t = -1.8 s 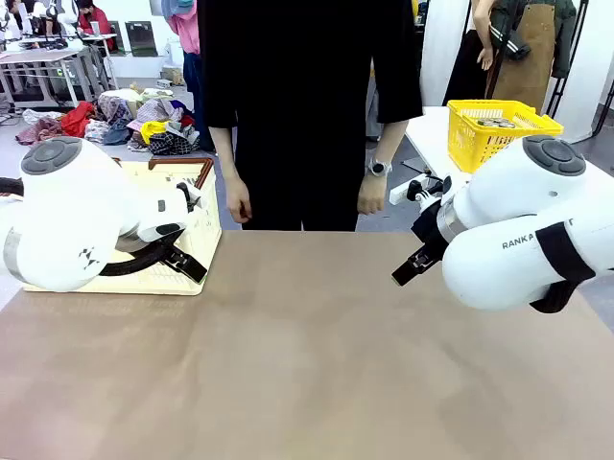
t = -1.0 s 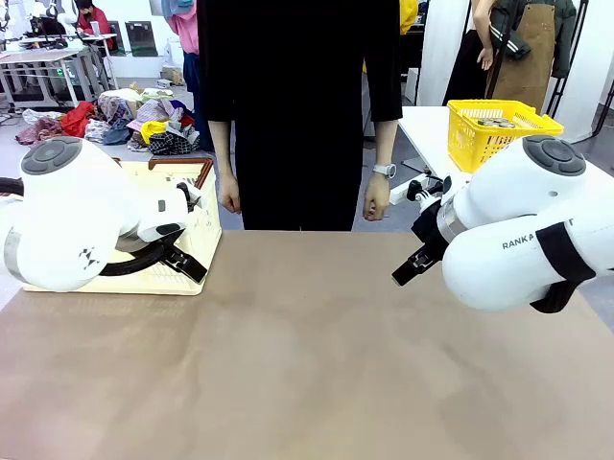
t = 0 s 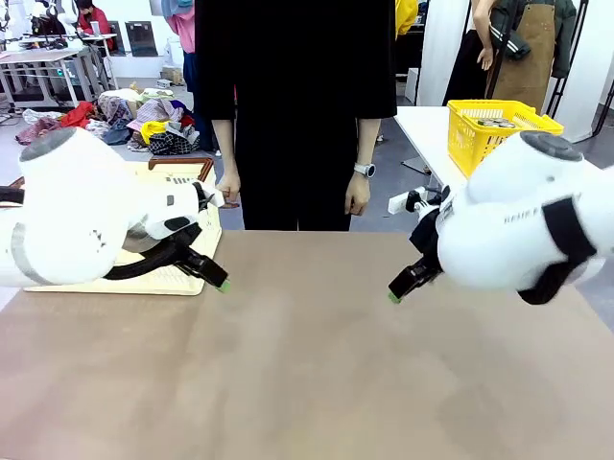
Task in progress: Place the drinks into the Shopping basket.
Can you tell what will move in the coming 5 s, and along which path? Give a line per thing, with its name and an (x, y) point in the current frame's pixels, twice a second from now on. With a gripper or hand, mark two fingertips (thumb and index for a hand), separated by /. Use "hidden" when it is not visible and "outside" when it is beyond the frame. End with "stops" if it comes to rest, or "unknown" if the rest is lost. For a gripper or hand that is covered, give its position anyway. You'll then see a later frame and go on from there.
green and white soda can: (502, 142) (502, 142) (502, 142) (502, 142) (502, 142) (504, 120) (506, 93) (478, 129) (430, 208) (383, 286) (364, 317)
hand on the left: (235, 200)/(228, 204) (239, 208)/(234, 212) (233, 201)/(236, 209) (245, 215)/(240, 219) (324, 224)/(317, 229) (323, 225)/(316, 231) (302, 225)/(295, 230) (281, 219)/(276, 225) (261, 211)/(257, 216) (241, 203)/(238, 207) (244, 203)/(240, 207)
hand on the right: (346, 212)/(353, 215) (347, 212)/(354, 217) (351, 218)/(357, 221) (349, 214)/(355, 218) (442, 112)/(452, 114) (473, 85)/(484, 86) (489, 76)/(501, 76) (466, 116)/(480, 122) (418, 188)/(434, 203) (370, 261)/(389, 285) (361, 255)/(374, 271)
robot's left gripper: (224, 289)/(194, 271) (233, 223)/(210, 237) (4, 84)/(21, 127) outside outside stops
robot's right gripper: (426, 283)/(394, 299) (455, 271)/(435, 246) (606, 232)/outside outside stops

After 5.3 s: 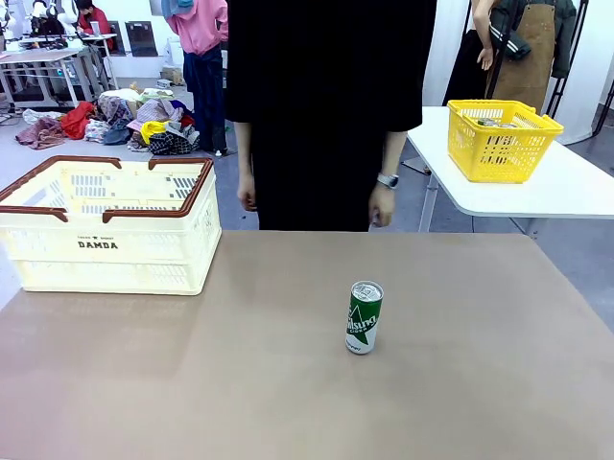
blue drink can: (490, 139) (490, 139) (490, 139) (490, 139) (490, 139) (492, 126) (495, 94) (427, 129) (369, 167) (318, 241) (294, 319)
hand on the left: (254, 206)/(250, 210) (262, 213)/(258, 218) (261, 213)/(257, 218) (265, 217)/(260, 222) (270, 222)/(264, 226) (272, 224)/(266, 229) outside (247, 218)/(241, 221) (242, 215)/(238, 219) (237, 205)/(233, 209) (233, 195)/(229, 197)
hand on the right: (370, 221)/(377, 225) (383, 214)/(389, 217) (370, 218)/(377, 221) (417, 177)/(425, 177) (463, 135)/(474, 133) (492, 104)/(504, 98) (494, 89)/(507, 78) (418, 119)/(431, 142) (355, 160)/(370, 186) (299, 241)/(326, 262) (270, 325)/(313, 345)
robot's left gripper: outside outside outside (148, 210)/(113, 239) (206, 255)/(169, 273) (207, 255)/(171, 274) (290, 263)/(244, 276) (342, 254)/(294, 255) (254, 176)/(200, 189) (21, 208)/outside (10, 286)/outside

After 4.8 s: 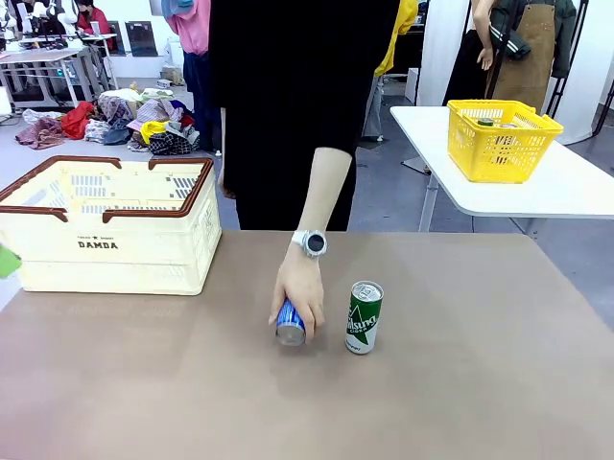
hand on the left: (233, 195)/(229, 197) outside (244, 210)/(240, 215) (267, 215)/(262, 221) (264, 216)/(259, 221) (256, 216)/(250, 220) (248, 215)/(242, 219) (245, 213)/(240, 218) (248, 216)/(242, 222) stops
hand on the right: (271, 323)/(310, 341) (269, 328)/(318, 352) (350, 218)/(359, 220) (385, 226)/(391, 228) (363, 225)/(370, 230) (356, 224)/(363, 228) (349, 222)/(356, 226) (349, 222)/(356, 226) outside outside outside
robot's left gripper: (10, 272)/outside (17, 280)/outside (72, 247)/(41, 259) (249, 221)/(202, 238) (335, 249)/(290, 252) (333, 243)/(288, 246) (393, 242)/(342, 254) (388, 274)/(337, 280) (392, 280)/(341, 283) (387, 297)/(337, 298) (391, 305)/(342, 305)

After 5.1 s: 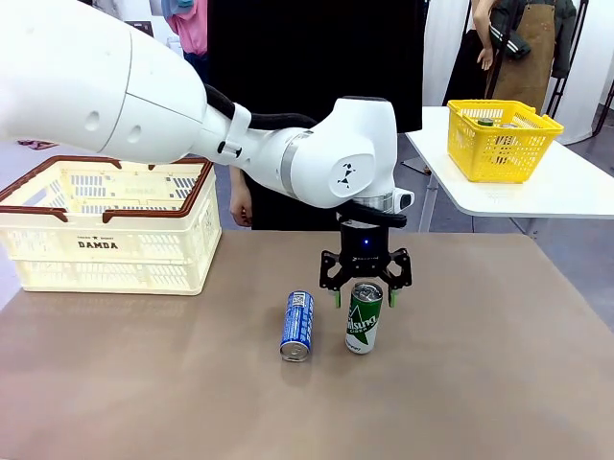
green and white soda can: (364, 317) (366, 307) (368, 297) (367, 282) (356, 247) (334, 217) (209, 105) (47, 82) (53, 139) (63, 141) (74, 138)
robot's left gripper: (391, 306)/(342, 306) (387, 315)/(351, 313) (384, 315)/(354, 314) (388, 273)/(352, 267) (374, 236)/(337, 228) (374, 236)/(338, 229) (230, 86)/(192, 82) (52, 76)/(10, 76) (96, 124)/(60, 133) (87, 134)/(51, 140) (89, 131)/(59, 137)

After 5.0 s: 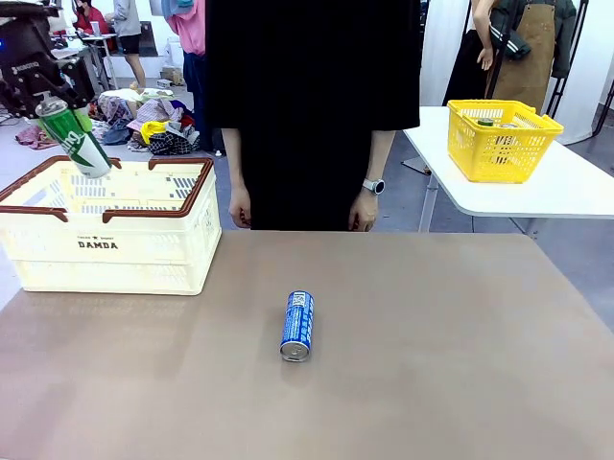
green and white soda can: (74, 138) (82, 171) (94, 205) (100, 219) (106, 233) (109, 241) hidden hidden hidden hidden hidden
hand on the left: (248, 222)/(244, 227) (249, 219)/(245, 224) (249, 216)/(245, 220) (249, 213)/(244, 218) (249, 211)/(244, 216) (248, 209)/(244, 214) (248, 207)/(244, 212) (250, 214)/(245, 220) (251, 221)/(246, 226) stops
hand on the right: (349, 228)/(356, 231) (350, 226)/(357, 229) (347, 222)/(354, 226) (347, 219)/(354, 222) (347, 216)/(354, 219) (347, 213)/(354, 216) (347, 212)/(354, 215) (349, 219)/(356, 222) (354, 222)/(360, 225) (360, 222)/(366, 226) (360, 223)/(366, 228)
robot's left gripper: (89, 131)/(59, 137) (95, 162)/(68, 167) (108, 202)/(83, 203) (120, 232)/(96, 231) (123, 234)/(98, 233) (129, 226)/(91, 225) (129, 178)/(87, 176) (119, 107)/(70, 121) outside outside outside

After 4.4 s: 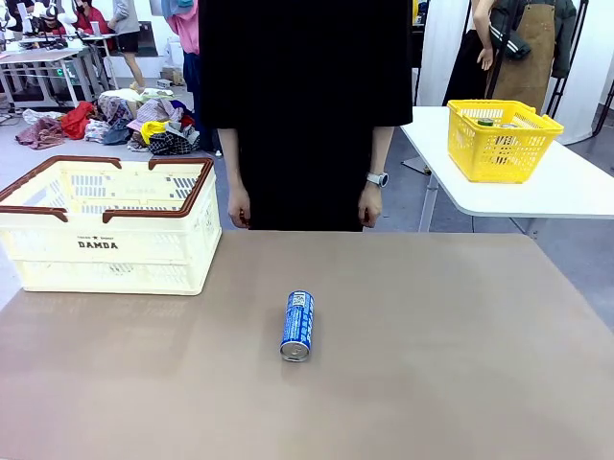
robot's left gripper: outside outside outside outside outside (214, 214)/(175, 239) (248, 262)/(206, 273) (244, 260)/(202, 272) (299, 268)/(253, 273) (309, 292)/(265, 285) (316, 298)/(272, 292)

